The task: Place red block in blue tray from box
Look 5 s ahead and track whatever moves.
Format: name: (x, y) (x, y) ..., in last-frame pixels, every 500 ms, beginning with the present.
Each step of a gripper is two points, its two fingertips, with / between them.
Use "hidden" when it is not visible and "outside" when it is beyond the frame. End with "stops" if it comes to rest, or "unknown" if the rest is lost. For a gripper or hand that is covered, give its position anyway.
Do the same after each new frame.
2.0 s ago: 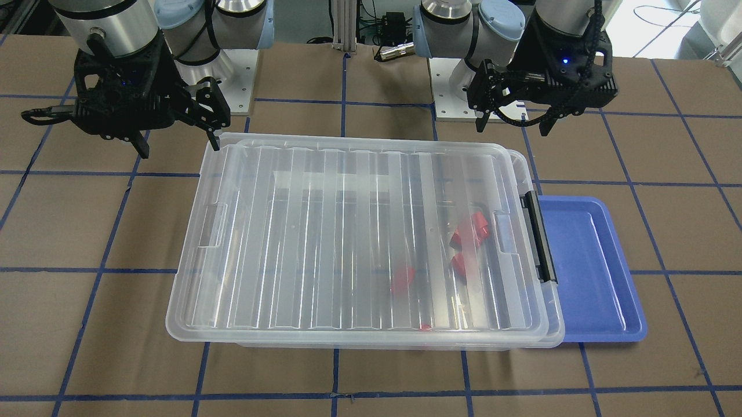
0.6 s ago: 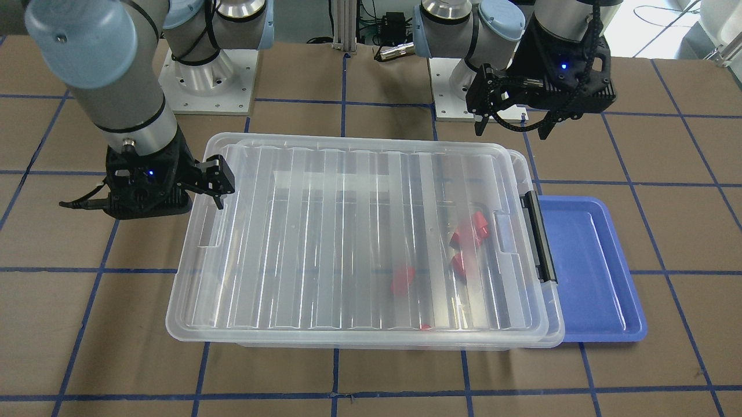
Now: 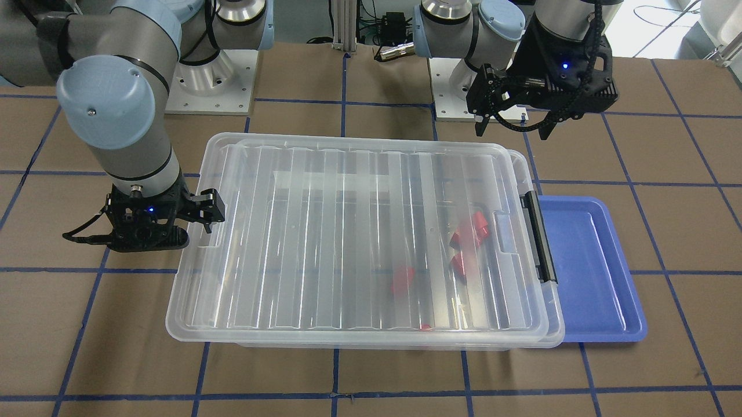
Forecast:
clear plastic box lid: (358, 237) (355, 237) (345, 237) (319, 237) (292, 236) (275, 236) (259, 235) (252, 235) stops
robot's left gripper: (538, 136)/(480, 133) (539, 135)/(481, 132) (540, 135)/(481, 132) (539, 135)/(481, 132) (539, 146)/(481, 144) (522, 178)/(470, 181) (510, 208)/(461, 213) (498, 222)/(453, 229) (493, 225)/(450, 233) (484, 233)/(444, 241) (479, 243)/(441, 252)
robot's right gripper: (208, 227)/(151, 230) (201, 230)/(145, 232) (182, 233)/(125, 234) (153, 234)/(95, 232) (129, 234)/(70, 230) (105, 233)/(46, 228) (92, 232)/(33, 226) (82, 231)/(23, 224) (82, 229)/(23, 222) (111, 208)/(48, 206) (157, 159)/(93, 161)

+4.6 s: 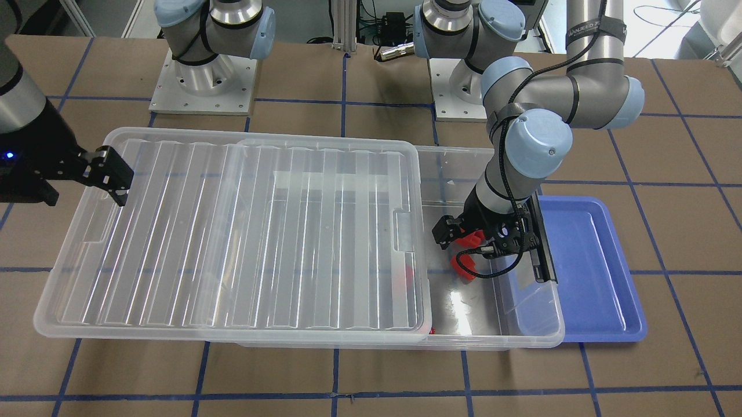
red block: (464, 265) (464, 265) (464, 266) (463, 267) (462, 269) (466, 267) (491, 260) (554, 250) (603, 246) (610, 257) (598, 262)
robot's left gripper: (483, 235)/(443, 244) (478, 243)/(441, 253) (477, 251)/(441, 262) (478, 258)/(442, 270) (466, 264)/(447, 270) (468, 264)/(453, 269) (485, 252)/(469, 257) (544, 239)/(527, 243) (619, 241)/(603, 241) (615, 256)/(601, 254) (595, 262)/(581, 261)
robot's right gripper: (120, 201)/(56, 200) (160, 155)/(96, 157) (168, 149)/(105, 150) (168, 150)/(105, 152) (157, 152)/(91, 150) (168, 165)/(103, 164) (169, 165)/(105, 164) (168, 166)/(105, 166) (123, 166)/(59, 163) (45, 161)/outside (32, 162)/outside

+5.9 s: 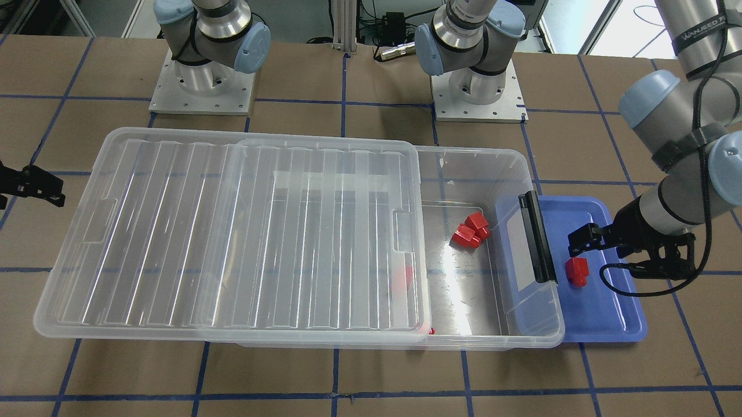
clear plastic box lid: (247, 235) (247, 235) (258, 236) (279, 237) (310, 237) (338, 237) (352, 237) stops
robot's left gripper: (615, 254)/(571, 253) (597, 223)/(545, 227) (559, 182)/(500, 182) (543, 149)/(486, 146) (547, 145)/(490, 142) (561, 161)/(504, 159) (563, 164)/(505, 162) (556, 166)/(499, 163) stops
robot's right gripper: (59, 200)/(5, 203) (70, 203)/(18, 204) (82, 203)/(31, 206) (103, 207)/(51, 209) (136, 213)/(84, 214) (167, 216)/(114, 218) (181, 215)/(128, 218) (167, 206)/(108, 210) (194, 149)/(130, 152) (202, 148)/(139, 149) (201, 149)/(137, 149)

